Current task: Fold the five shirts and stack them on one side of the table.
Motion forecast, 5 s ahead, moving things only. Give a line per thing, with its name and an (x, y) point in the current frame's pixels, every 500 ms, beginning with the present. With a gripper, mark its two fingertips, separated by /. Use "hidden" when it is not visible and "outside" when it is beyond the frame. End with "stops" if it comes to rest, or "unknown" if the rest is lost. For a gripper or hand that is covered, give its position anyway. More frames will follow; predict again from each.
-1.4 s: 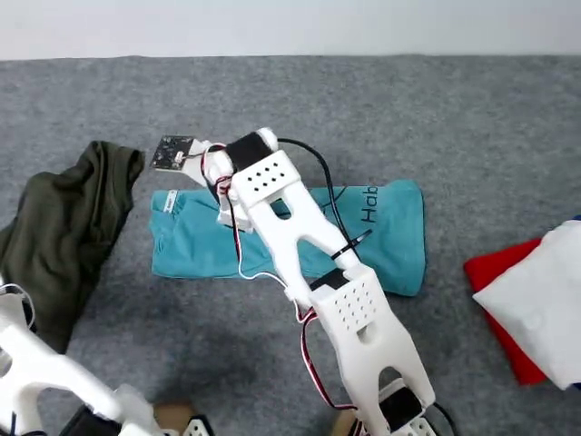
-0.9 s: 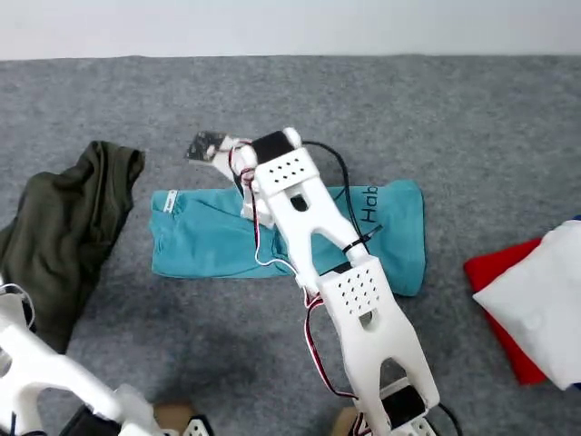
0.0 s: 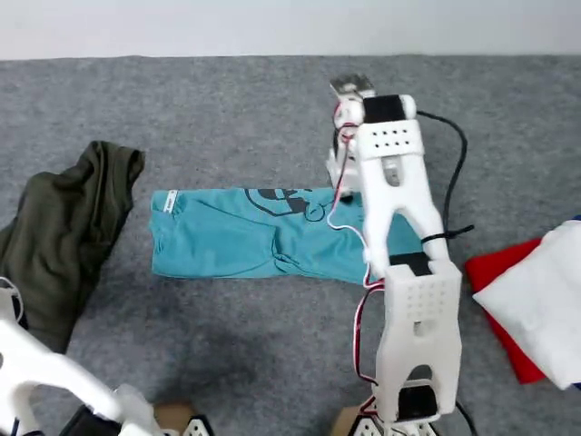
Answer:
teal printed shirt: (289, 235) (288, 235) (287, 235) (284, 235) (269, 234) (237, 233) (223, 232) (215, 228) stops
left gripper: (11, 332)/(0, 332) (14, 329)/(1, 329) (16, 325)/(3, 325) (18, 323)/(4, 323) (18, 323)/(4, 323) (18, 323)/(4, 323) (18, 323)/(4, 323) (20, 324)/(6, 324) (25, 326)/(10, 326) (32, 325)/(17, 325) (34, 325)/(18, 325)
right gripper: (352, 211)/(376, 204) (366, 221)/(384, 217) (379, 232)/(391, 229) (375, 236)/(383, 234) (323, 229)/(331, 225) (251, 224)/(258, 219) (216, 226)/(223, 221) (193, 230)/(201, 224) (184, 224)/(200, 211) (210, 231)/(222, 218) (177, 251)/(187, 240)

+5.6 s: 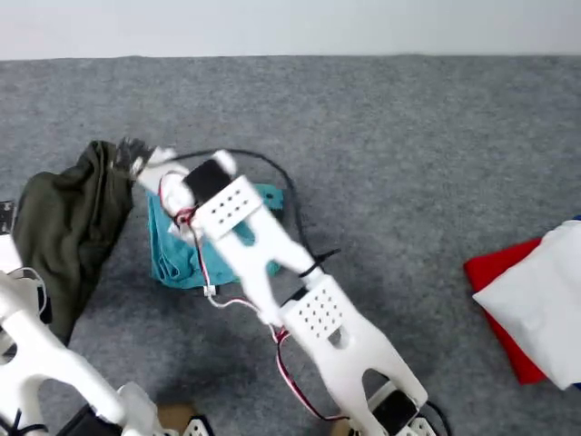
left gripper: (34, 325)/(18, 325) (53, 312)/(37, 311) (92, 292)/(75, 290) (169, 272)/(150, 266) (172, 275)/(155, 266) (167, 248)/(152, 242) (163, 226)/(149, 222) (161, 218)/(147, 215) (160, 211)/(146, 207) (96, 252)/(85, 253) (33, 294)/(24, 298)
right gripper: (194, 234)/(204, 223) (199, 228)/(210, 217) (228, 203)/(240, 193) (276, 209)/(290, 202) (279, 214)/(291, 208) (283, 205)/(296, 198) (289, 202)/(303, 194) (306, 224)/(322, 217) (322, 247)/(340, 240) (300, 256)/(317, 250) (278, 265)/(294, 261)

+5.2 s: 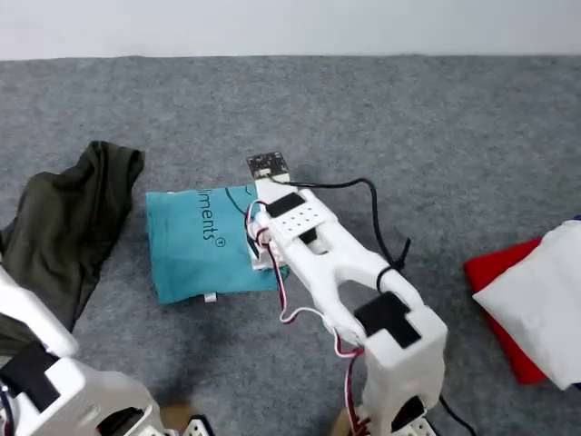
teal printed shirt: (216, 242) (216, 242) (216, 242) (215, 240) (212, 238) (275, 235) (303, 231) (331, 227) (354, 224) stops
left gripper: (7, 311)/(0, 316) (7, 311)/(0, 316) (9, 309)/(0, 314) (9, 309)/(0, 314) (13, 304)/(2, 310) stops
right gripper: (269, 269)/(285, 265) (254, 244)/(283, 239) (251, 244)/(281, 240) (257, 242)/(272, 239) (259, 238)/(268, 236) (337, 227)/(346, 224) (349, 223)/(361, 218) (361, 219)/(376, 211) (366, 218)/(384, 209) (346, 232)/(361, 223) (326, 246)/(338, 236)

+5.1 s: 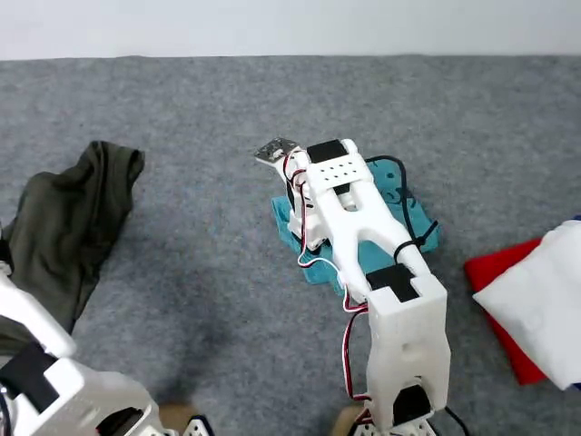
right gripper: (322, 249)/(333, 239) (321, 246)/(332, 236) (301, 233)/(312, 223) (297, 239)/(308, 229) (295, 223)/(307, 213) (311, 246)/(323, 237) (332, 245)/(348, 240) (353, 244)/(373, 243) (354, 239)/(378, 247) (335, 230)/(363, 249) (330, 223)/(363, 248)

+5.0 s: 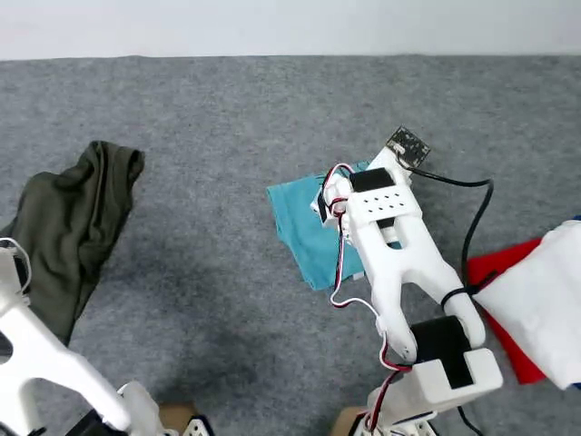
teal printed shirt: (347, 223) (347, 223) (346, 216) (355, 215) (365, 214) (473, 214) (541, 243) (553, 274) (556, 285) (556, 292) (556, 298)
left gripper: (19, 307)/(5, 311) (19, 307)/(5, 311) (19, 307)/(5, 311) (22, 302)/(7, 305) (25, 296)/(9, 300) stops
right gripper: (330, 223)/(363, 248) (330, 224)/(362, 249) (341, 228)/(352, 236) (366, 214)/(376, 222) (391, 201)/(399, 207) (484, 208)/(492, 215) (551, 239)/(558, 246) (576, 278)/(577, 286) (569, 287)/(574, 297) (554, 288)/(565, 301) (539, 289)/(556, 305)

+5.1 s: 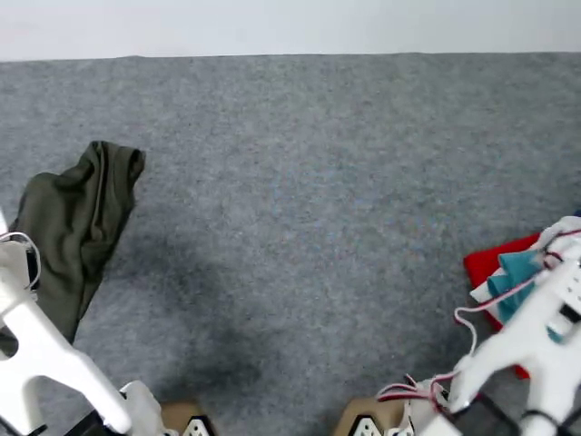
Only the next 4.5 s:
dark olive green shirt: (60, 247) (60, 247) (60, 247) (60, 247) (60, 247) (60, 247) (60, 247) (62, 247) (60, 241) (69, 229)
left gripper: (25, 298)/(9, 302) (25, 299)/(9, 302) (25, 299)/(9, 303) (26, 299)/(10, 303) (30, 297)/(13, 300) (53, 312)/(25, 313) (57, 336)/(19, 333) (60, 345)/(18, 338) (27, 318)/(16, 316) (71, 262)/(62, 259)
right gripper: (536, 289)/(554, 306) (532, 287)/(551, 303) (529, 284)/(549, 299) (515, 289)/(535, 302) (472, 313)/(490, 323) (463, 318)/(481, 327) stops

